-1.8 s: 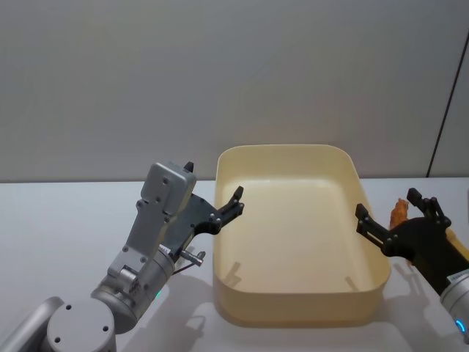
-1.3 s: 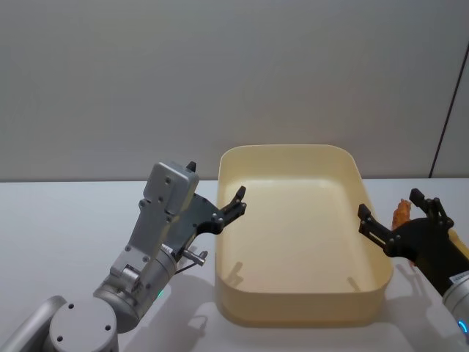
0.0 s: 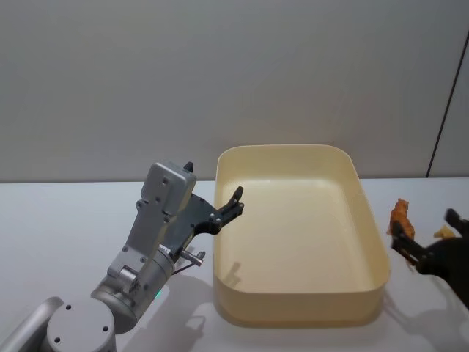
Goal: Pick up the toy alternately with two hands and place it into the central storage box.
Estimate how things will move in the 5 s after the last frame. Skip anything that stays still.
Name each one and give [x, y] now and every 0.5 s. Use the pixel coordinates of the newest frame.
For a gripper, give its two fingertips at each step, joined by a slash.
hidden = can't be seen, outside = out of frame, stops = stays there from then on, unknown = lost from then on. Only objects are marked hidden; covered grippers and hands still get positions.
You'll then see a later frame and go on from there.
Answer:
yellow toy cow: [457, 250] [457, 250] [457, 250] [457, 250] [454, 250] [451, 251] [454, 233] [439, 204] [381, 184] [331, 249] [323, 266]
robot's right gripper: [395, 222]/[447, 211] [440, 243]/outside [447, 249]/outside [430, 254]/outside [431, 254]/[455, 248] [432, 253]/[454, 248] [439, 235]/[462, 229] [428, 205]/[450, 196] [363, 183]/[383, 175] [309, 179]/[343, 165] [317, 175]/[357, 159]

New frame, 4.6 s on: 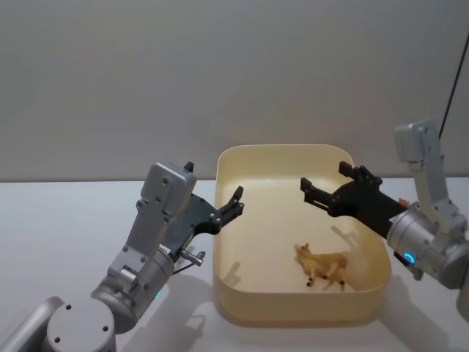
orange toy tiger: [402, 228] [402, 228] [402, 228] [402, 228] [402, 228] [402, 228] [402, 228] [400, 227] [413, 217] [415, 198] [366, 178]
robot's right gripper: [304, 179]/[340, 163] [327, 173]/[367, 158] [394, 182]/[439, 171] [401, 209]/[446, 199] [404, 218]/[449, 209] [389, 224]/[433, 214] [382, 224]/[417, 215] [388, 222]/[404, 218] [402, 216]/[416, 213] [403, 192]/[417, 188] [355, 171]/[368, 167]

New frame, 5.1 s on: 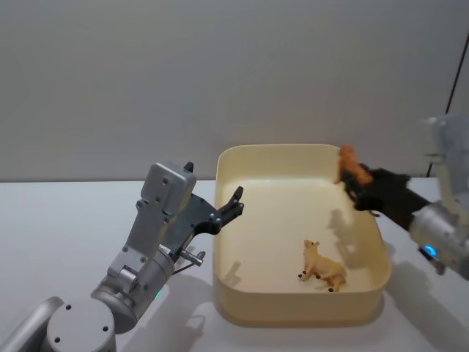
orange toy tiger: [355, 175] [294, 218] [281, 225] stops
black toy animal: hidden hidden hidden hidden hidden [172, 232] [172, 232] [172, 232] [173, 232] [179, 231] [180, 223]
robot's left gripper: [188, 167]/[235, 190] [188, 167]/[235, 190] [188, 167]/[235, 190] [188, 167]/[235, 190] [176, 171]/[224, 190] [151, 193]/[199, 206] [148, 215]/[193, 227] [147, 224]/[190, 233] [155, 221]/[193, 227] [168, 221]/[186, 223] [168, 218]/[183, 220]
robot's right gripper: [342, 170]/[354, 165] [296, 174]/[316, 165] [290, 173]/[326, 157] [325, 160]/[364, 146] [339, 155]/[379, 142] [342, 154]/[384, 141] stops

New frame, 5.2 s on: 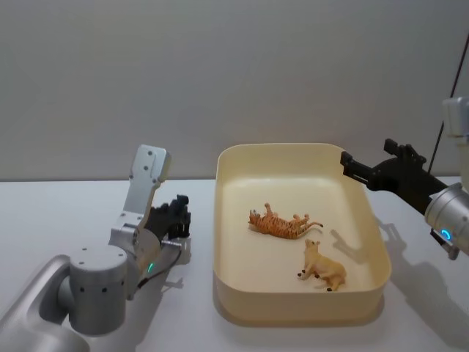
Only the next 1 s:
black toy animal: [178, 219] [189, 183] [220, 160]
robot's left gripper: [165, 210]/[179, 212] [171, 170]/[186, 174] [208, 141]/[223, 147]

